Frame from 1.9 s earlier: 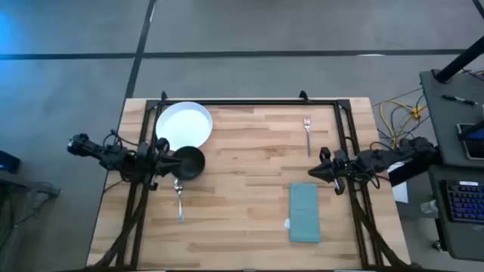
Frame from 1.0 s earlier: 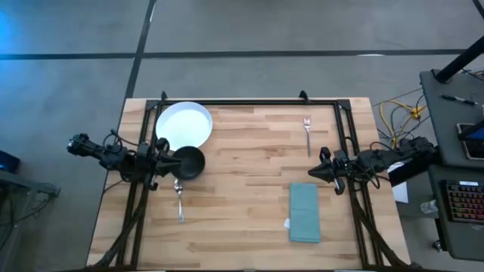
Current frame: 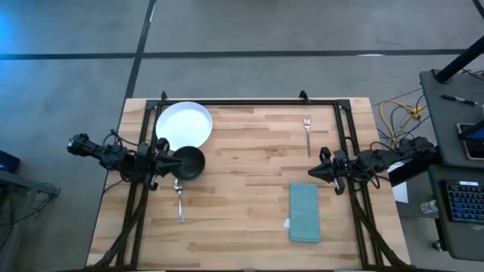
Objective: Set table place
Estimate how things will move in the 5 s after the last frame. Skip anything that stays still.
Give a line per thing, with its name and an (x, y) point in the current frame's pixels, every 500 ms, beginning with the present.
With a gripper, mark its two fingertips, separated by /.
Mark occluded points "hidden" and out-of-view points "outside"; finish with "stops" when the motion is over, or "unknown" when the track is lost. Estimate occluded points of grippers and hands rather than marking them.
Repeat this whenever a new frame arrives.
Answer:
robot's left gripper: (184, 164)/(183, 166) (184, 164)/(183, 166) (184, 164)/(183, 166) (184, 164)/(183, 166) (147, 135)/(145, 137) (149, 124)/(148, 125) (170, 135)/(170, 137) (195, 123)/(196, 125) (206, 122)/(207, 123) (208, 126)/(209, 127) (203, 129)/(203, 129)
robot's right gripper: (309, 173)/(308, 173) (309, 173)/(308, 173) (322, 162)/(321, 161) (311, 146)/(311, 146) (307, 137)/(307, 136) (320, 121)/(319, 121) (316, 119)/(316, 118) (301, 118)/(301, 117) (295, 121)/(295, 120) stops

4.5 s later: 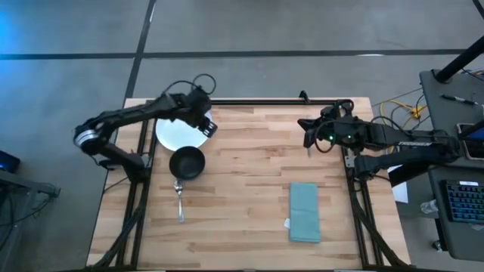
white plate: (184, 126) (184, 127) (185, 127) (194, 131) (214, 138) (221, 144) (228, 151) (234, 157) (239, 169) (243, 183) (244, 190)
robot's left gripper: (208, 126)/(209, 127) (203, 129)/(203, 129) (204, 130)/(204, 130) (214, 138)/(214, 138) (228, 161)/(228, 161) (246, 182)/(246, 182) (245, 179)/(245, 179) (241, 179)/(241, 179) (249, 194)/(249, 194) (249, 211)/(249, 211) (251, 221)/(251, 221)
robot's right gripper: (298, 121)/(299, 121) (298, 121)/(299, 121) (298, 121)/(299, 121) (298, 121)/(299, 121) (299, 121)/(299, 121) (299, 124)/(299, 123) (295, 143)/(295, 142) (293, 161)/(294, 161) (292, 166)/(292, 166) (291, 168)/(292, 168) (290, 177)/(290, 177)

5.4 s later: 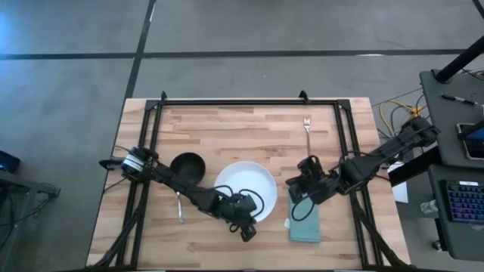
black bowl: (187, 169) (187, 169) (187, 169) (187, 169) (187, 169) (187, 169) (191, 170) (197, 171) (203, 172) (223, 178) (241, 191)
robot's left gripper: (256, 223)/(256, 223) (241, 196)/(241, 196) (201, 161)/(205, 165) (185, 155)/(188, 160) (182, 157)/(185, 162) (177, 155)/(181, 161) (175, 160)/(179, 165) (186, 164)/(186, 164) (195, 160)/(195, 160) (220, 173)/(220, 173) (236, 180)/(236, 180)
robot's right gripper: (286, 182)/(287, 182) (285, 181)/(286, 181) (282, 171)/(284, 169) (274, 168)/(278, 164) (272, 164)/(277, 160) (270, 163)/(274, 159) (270, 163)/(275, 159) (270, 163)/(275, 159) (270, 163)/(275, 159) (278, 164)/(284, 160) (285, 169)/(291, 165)

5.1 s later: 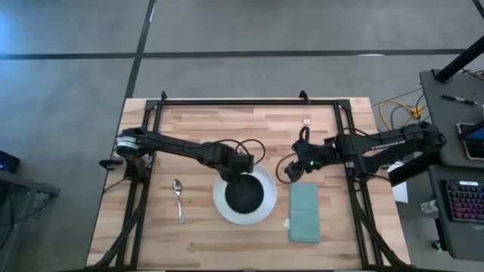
robot's left gripper: (235, 179)/(235, 179) (238, 179)/(238, 179) (239, 179)/(239, 179) (234, 177)/(237, 181) (231, 179)/(234, 184) (229, 184)/(231, 189) (225, 184)/(228, 189) (217, 190)/(220, 195) (221, 188)/(224, 192) (210, 175)/(214, 179) (192, 188)/(196, 191)
robot's right gripper: (285, 172)/(291, 168) (286, 175)/(292, 171) (286, 174)/(292, 170) (285, 174)/(292, 170) (285, 174)/(292, 170) (284, 179)/(290, 175) (273, 188)/(278, 185) (267, 186)/(268, 185) (267, 187)/(268, 187) (275, 177)/(276, 176) (290, 166)/(295, 163)

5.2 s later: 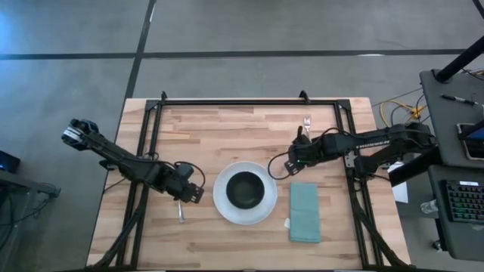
metal fork: (308, 136) (308, 136) (308, 136) (307, 136) (307, 135) (305, 140) (299, 152) (293, 164) (289, 183) (284, 195) (284, 198)
robot's right gripper: (295, 162)/(301, 158) (301, 156)/(308, 152) (313, 154)/(320, 151) (309, 142)/(316, 139) (304, 143)/(311, 141) (307, 138)/(308, 138) (302, 146)/(302, 146) (292, 164)/(292, 164) (286, 187)/(286, 187) (282, 194)/(283, 194) (281, 195)/(284, 196)

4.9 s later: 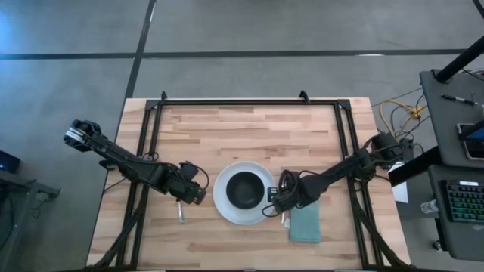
metal spoon: (179, 200) (179, 200) (179, 200) (179, 200) (179, 200) (183, 196) (191, 184) (202, 174) (225, 173) (241, 173) (247, 178)
robot's left gripper: (196, 185)/(200, 189) (200, 187)/(204, 190) (194, 200)/(195, 206) (174, 195)/(171, 201) (181, 197)/(177, 202) (179, 198)/(178, 200) (183, 199)/(183, 199) (203, 171)/(203, 171) (231, 175)/(231, 175) (242, 175)/(242, 175) (245, 180)/(248, 181)
robot's right gripper: (281, 195)/(284, 196) (281, 196)/(286, 196) (285, 186)/(290, 185) (286, 183)/(292, 181) (289, 182)/(294, 180) (290, 182)/(295, 180) (290, 181)/(295, 180) (289, 181)/(294, 180) (276, 176)/(280, 176) stops

